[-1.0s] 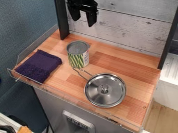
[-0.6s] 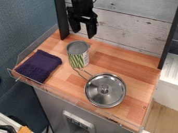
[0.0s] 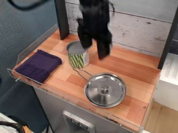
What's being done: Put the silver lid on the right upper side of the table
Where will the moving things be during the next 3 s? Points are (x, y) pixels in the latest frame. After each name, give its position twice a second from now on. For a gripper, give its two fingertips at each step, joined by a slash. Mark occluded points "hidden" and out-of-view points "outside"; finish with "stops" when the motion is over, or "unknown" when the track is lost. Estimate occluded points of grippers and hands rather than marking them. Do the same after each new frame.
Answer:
silver lid: (105, 90) (105, 89) (105, 86) (105, 83) (111, 73) (127, 55) (126, 59)
black robot gripper: (86, 49)/(101, 59) (90, 71)/(104, 84) (94, 74)/(104, 84) (98, 78)/(105, 83) (106, 73)/(111, 76) (122, 55)/(127, 57) (121, 59)/(126, 61)

